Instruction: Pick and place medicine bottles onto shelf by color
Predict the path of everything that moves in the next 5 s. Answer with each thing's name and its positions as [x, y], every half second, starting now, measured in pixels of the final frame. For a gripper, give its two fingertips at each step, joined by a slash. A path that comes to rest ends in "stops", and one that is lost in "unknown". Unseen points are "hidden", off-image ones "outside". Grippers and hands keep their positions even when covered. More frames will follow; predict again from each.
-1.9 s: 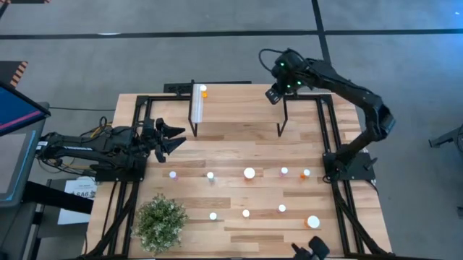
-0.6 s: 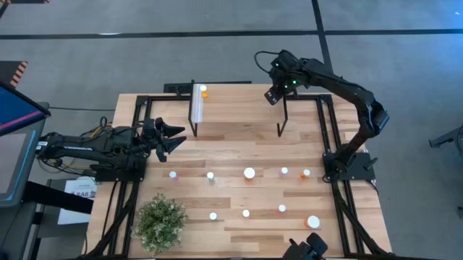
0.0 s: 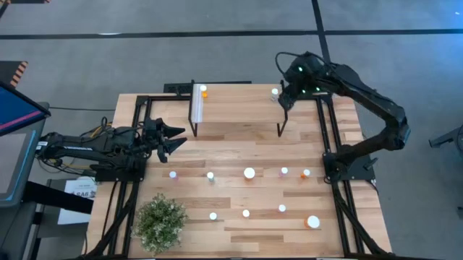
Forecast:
robot's left gripper: [185, 130]/[187, 138] [186, 131]/[187, 139] [190, 133]/[192, 142] [191, 136]/[192, 146] stops
robot's right gripper: [279, 97]/[285, 90] [281, 137]/[284, 126] [283, 169]/[285, 158] [285, 171]/[287, 161] [284, 173]/[287, 163] stops

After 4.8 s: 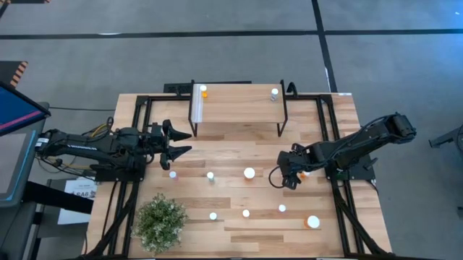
pink medicine bottle: hidden hidden hidden hidden hidden hidden hidden [279, 170] [273, 163] [267, 140] [273, 113]
robot's right gripper: [281, 175]/[285, 164] [282, 174]/[284, 166] [282, 173]/[284, 167] [282, 173]/[284, 168] [282, 173]/[284, 168] [283, 174]/[284, 168] [283, 174]/[284, 168] [278, 173]/[280, 168] [273, 166]/[274, 160] [267, 142]/[268, 135] [273, 110]/[276, 105]

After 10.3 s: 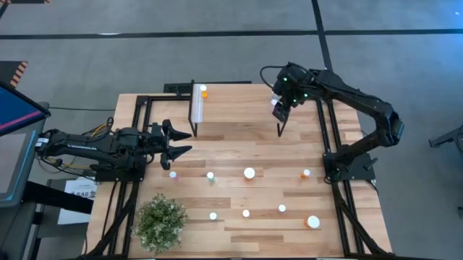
robot's left gripper: [192, 136]/[192, 146] [192, 136]/[192, 147] [192, 136]/[192, 147] [192, 143]/[190, 155] [180, 152]/[180, 162] [176, 157]/[177, 168] [174, 161]/[176, 172] [169, 161]/[172, 172] [170, 166]/[174, 178] [172, 168]/[176, 181] [172, 171]/[174, 180]
robot's right gripper: [274, 110]/[279, 101] [281, 121]/[287, 111] [281, 148]/[283, 136] [280, 157]/[282, 145] [279, 163]/[281, 150] stops

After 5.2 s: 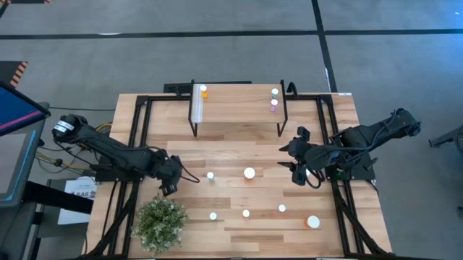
pink medicine bottle: hidden hidden [190, 147] [198, 136] [203, 114] [200, 108] [201, 105] stops
robot's left gripper: [172, 172]/[174, 178] [174, 171]/[175, 175] [186, 150]/[187, 155] [198, 133]/[198, 138] [200, 112]/[201, 117] [197, 106]/[199, 111] [200, 102]/[201, 107] [200, 101]/[201, 106] [201, 103]/[202, 108] [201, 101]/[203, 108] [196, 101]/[199, 110]

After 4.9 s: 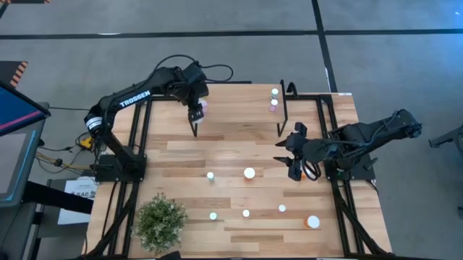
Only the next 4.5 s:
orange medicine bottle: [305, 174] [305, 174] hidden hidden hidden hidden hidden hidden hidden [297, 190]
robot's left gripper: [197, 102]/[200, 110] [193, 96]/[196, 105] [194, 121]/[194, 132] [198, 141]/[198, 151] [199, 142]/[199, 153] [195, 145]/[194, 156] [189, 143]/[188, 154] [187, 144]/[186, 155] stops
robot's right gripper: [274, 158]/[276, 145] [274, 161]/[276, 148] [271, 166]/[273, 153] [281, 176]/[283, 165] [298, 173]/[304, 163] [301, 171]/[307, 162] [303, 172]/[309, 163] [303, 174]/[309, 166] [303, 177]/[309, 169] [301, 179]/[307, 172]

